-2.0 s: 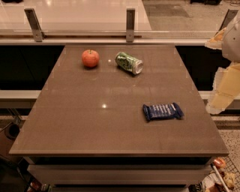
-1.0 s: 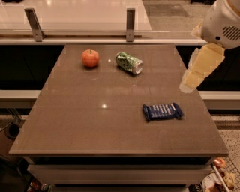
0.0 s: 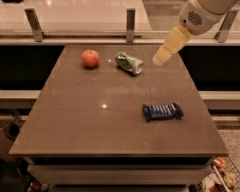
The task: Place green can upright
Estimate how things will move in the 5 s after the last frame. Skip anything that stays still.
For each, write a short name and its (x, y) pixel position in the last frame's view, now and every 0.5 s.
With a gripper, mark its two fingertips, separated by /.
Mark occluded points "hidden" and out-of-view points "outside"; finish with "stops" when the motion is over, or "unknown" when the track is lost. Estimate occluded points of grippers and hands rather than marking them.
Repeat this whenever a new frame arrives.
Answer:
robot gripper: (157, 62)/(181, 21) (151, 59)/(176, 21) (145, 56)/(170, 21) (139, 54)/(165, 22) (132, 56)/(160, 27) (125, 59)/(155, 31) (121, 63)/(152, 39) (119, 66)/(149, 44) (115, 67)/(144, 47) (112, 69)/(139, 50) (114, 69)/(135, 54)

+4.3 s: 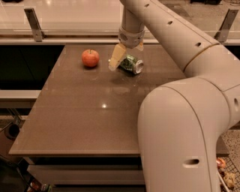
green can: (129, 63) (127, 64) (125, 66) (124, 66) (123, 66) (122, 66) (127, 62) (133, 52) (134, 45) (132, 42) (130, 38)
robot gripper: (112, 69)/(140, 49) (113, 69)/(137, 53) (115, 70)/(133, 56) (116, 70)/(130, 59) (115, 70)/(130, 59) (115, 70)/(129, 59) (119, 65)/(133, 54) (124, 56)/(139, 45) (125, 49)/(138, 38) (124, 46)/(135, 35) (123, 42)/(131, 31)

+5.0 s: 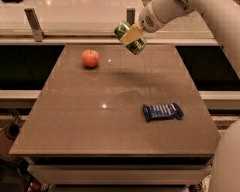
green can: (130, 38) (133, 42) (134, 45) (134, 47) (135, 49) (135, 50) (135, 52) (135, 54) stops
robot gripper: (123, 42)/(131, 31) (125, 46)/(133, 35) (126, 48)/(133, 38) (127, 50)/(134, 40) (127, 51)/(134, 41) (127, 52)/(135, 42) (128, 54)/(135, 44) (128, 56)/(136, 46) (129, 57)/(136, 47) stops

